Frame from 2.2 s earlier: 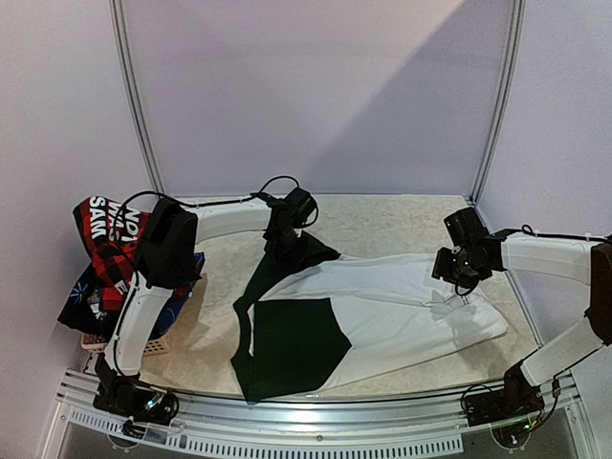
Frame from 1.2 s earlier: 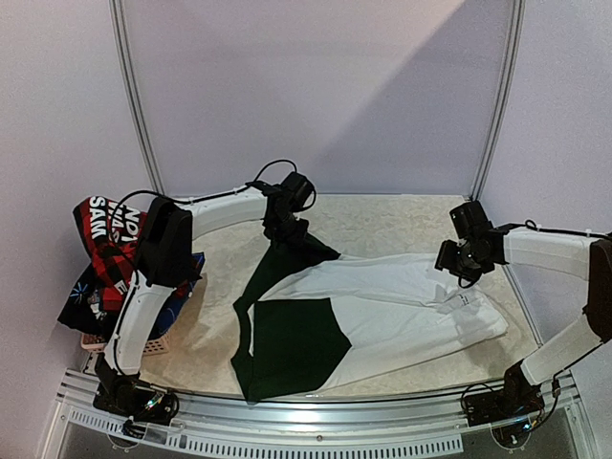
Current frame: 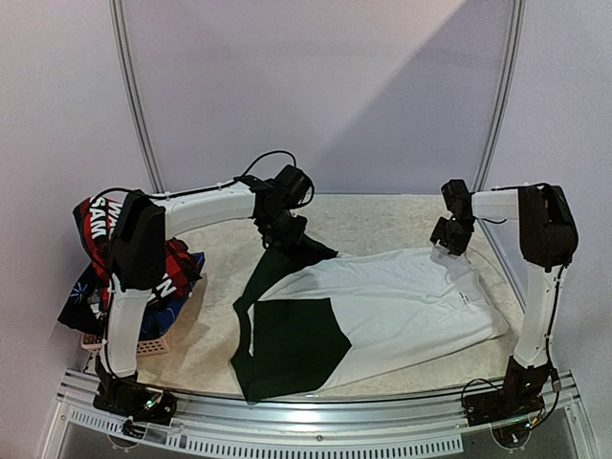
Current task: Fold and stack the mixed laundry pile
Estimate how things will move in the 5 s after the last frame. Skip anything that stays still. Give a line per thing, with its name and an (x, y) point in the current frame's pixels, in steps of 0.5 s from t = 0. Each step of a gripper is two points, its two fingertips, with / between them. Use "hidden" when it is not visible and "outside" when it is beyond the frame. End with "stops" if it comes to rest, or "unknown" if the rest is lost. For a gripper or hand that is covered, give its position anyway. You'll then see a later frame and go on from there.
white and green T-shirt: (352, 313) (352, 313) (352, 311) (351, 307) (347, 301) (348, 306) (350, 313) (351, 320) stops
robot's left gripper: (290, 237)/(290, 237) (290, 239)/(290, 239) (289, 233)/(289, 233) (279, 219)/(279, 219) (277, 210)/(277, 210) (290, 235)/(290, 235) (293, 254)/(293, 254) (314, 268)/(314, 268) (331, 283)/(331, 283) (323, 306)/(335, 319) (271, 286)/(286, 297)
robot's right gripper: (437, 243)/(451, 251) (444, 247)/(445, 247) (444, 245)/(444, 245) (440, 232)/(440, 232) (436, 221)/(436, 221) (441, 233)/(441, 233) (452, 239)/(452, 239) (462, 249)/(462, 249) (465, 261)/(465, 261) (467, 265)/(475, 268) (469, 252)/(482, 258)

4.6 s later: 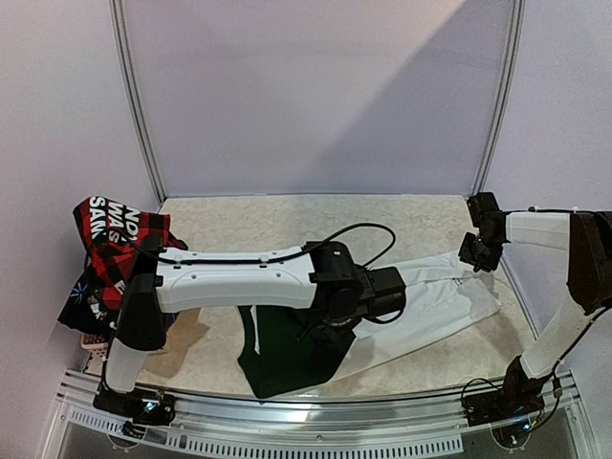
robot's left gripper: (317, 305)/(331, 320) (266, 289)/(280, 298) (282, 299)/(297, 304) (286, 307)/(303, 309) (296, 307)/(296, 307) (294, 299)/(294, 299) (295, 306)/(295, 306) (291, 319)/(294, 319) (279, 313)/(300, 318) (245, 301)/(271, 304) (250, 302)/(267, 304)
robot's right gripper: (468, 258)/(480, 264) (462, 251)/(476, 258) (452, 252)/(466, 258) (448, 250)/(462, 256) (446, 251)/(459, 256) (449, 248)/(464, 254) (452, 243)/(468, 248) (452, 242)/(469, 248) (443, 242)/(457, 247) (427, 257)/(440, 260) (426, 257)/(439, 260)

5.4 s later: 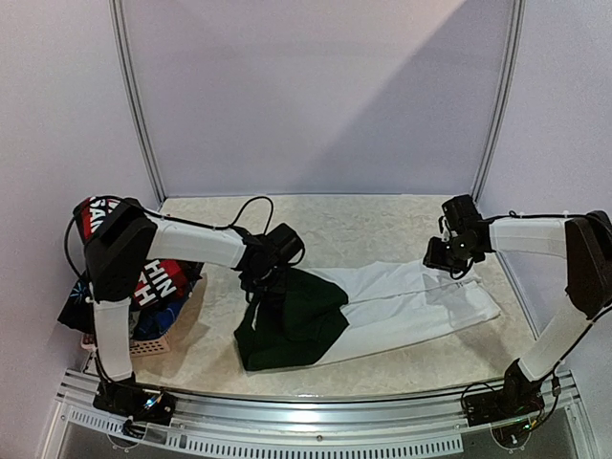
white and green T-shirt: (356, 312) (354, 284) (351, 279) (342, 286) (332, 296) stops
robot's left gripper: (267, 286)/(268, 286) (277, 242)/(278, 242) (282, 233)/(284, 233) (264, 219)/(283, 223) (256, 244)/(275, 250) (239, 270)/(260, 276) (243, 277)/(265, 283) (247, 279)/(268, 285) (248, 279)/(267, 285) (248, 279)/(267, 284) (252, 282)/(269, 287)
robot's right gripper: (425, 262)/(438, 265) (424, 273)/(437, 276) (419, 277)/(431, 280) (378, 292)/(391, 296) (356, 315)/(374, 315) (336, 241)/(362, 240) (314, 248)/(334, 247) (317, 251)/(332, 251) (320, 251)/(334, 251) (326, 242)/(340, 241) (322, 249)/(335, 249)

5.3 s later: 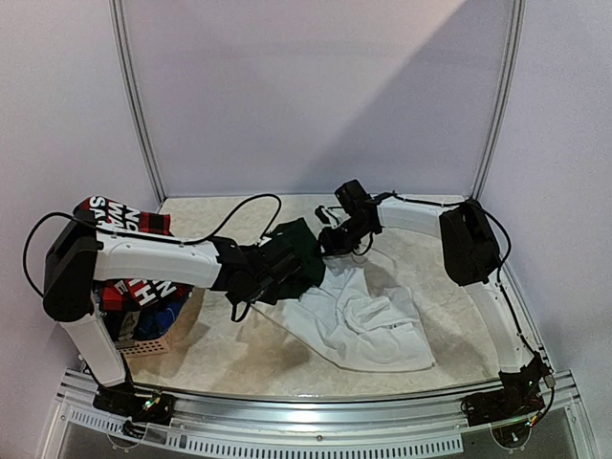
white and green T-shirt: (333, 299) (356, 287) (379, 275) (386, 272) (388, 273) (389, 273) (387, 277) (374, 284) (362, 286) (360, 286) (357, 286)
robot's left gripper: (253, 280)/(269, 285) (254, 280)/(270, 285) (277, 275)/(297, 282) (353, 312)/(371, 330) (396, 342)/(406, 364) (403, 349)/(408, 365) (394, 358)/(394, 358) (343, 367)/(343, 367) (317, 367)/(317, 367) (326, 371)/(326, 371) (328, 372)/(328, 372)
robot's right gripper: (316, 255)/(324, 254) (325, 252)/(327, 252) (397, 229)/(398, 230) (415, 231)/(416, 232) (417, 234)/(418, 234) (417, 234)/(418, 235) (417, 234)/(418, 235) (407, 228)/(408, 229) (384, 225)/(384, 226) (394, 234)/(408, 243) (413, 265)/(432, 274)

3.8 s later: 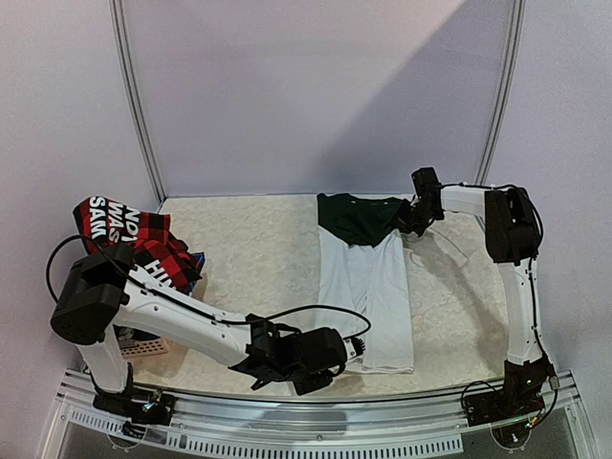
white and green T-shirt: (363, 286) (361, 286) (358, 286) (357, 286) (357, 286) (357, 286) (357, 286) (358, 287) (358, 287) (357, 274) (355, 261)
robot's left gripper: (323, 367)/(323, 367) (322, 370)/(322, 370) (329, 371)/(329, 371) (330, 371)/(330, 371) (331, 368)/(331, 368) (331, 367)/(331, 367) (332, 370)/(332, 370) (332, 374)/(332, 374) (334, 370)/(334, 370) (334, 344)/(334, 344) (332, 303)/(332, 303)
robot's right gripper: (394, 227)/(395, 228) (386, 230)/(389, 232) (410, 249)/(427, 258) (415, 290)/(436, 298) (412, 323)/(430, 328) (406, 352)/(421, 354) (410, 366)/(422, 367) (414, 369)/(415, 369) (422, 358)/(423, 358) (421, 332)/(422, 332) (417, 290)/(418, 290)

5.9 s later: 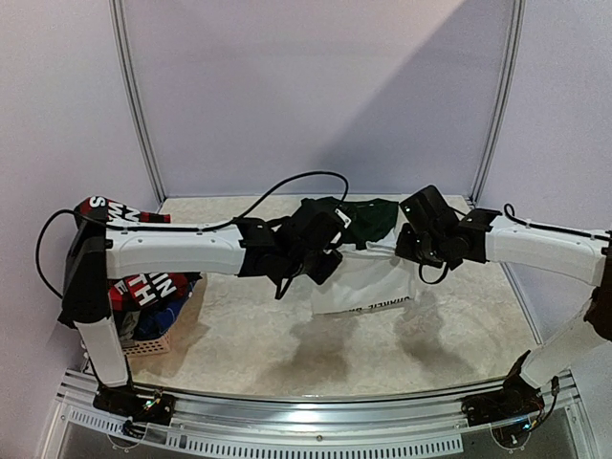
robot's left gripper: (326, 251)/(326, 251) (327, 237)/(327, 237) (326, 238)/(326, 238) (323, 241)/(323, 241) (316, 233)/(326, 240) (305, 226)/(318, 233) (331, 263)/(338, 268) (330, 291)/(336, 295) (325, 297)/(331, 301) (322, 299)/(328, 303) (321, 300)/(326, 304)
robot's right gripper: (408, 246)/(409, 247) (404, 241)/(404, 241) (396, 242)/(397, 243) (394, 246)/(395, 246) (387, 234)/(402, 242) (386, 214)/(402, 222) (366, 237)/(374, 240) (368, 229)/(375, 232) (372, 212)/(383, 217) (385, 237)/(395, 241) (377, 259)/(384, 263)

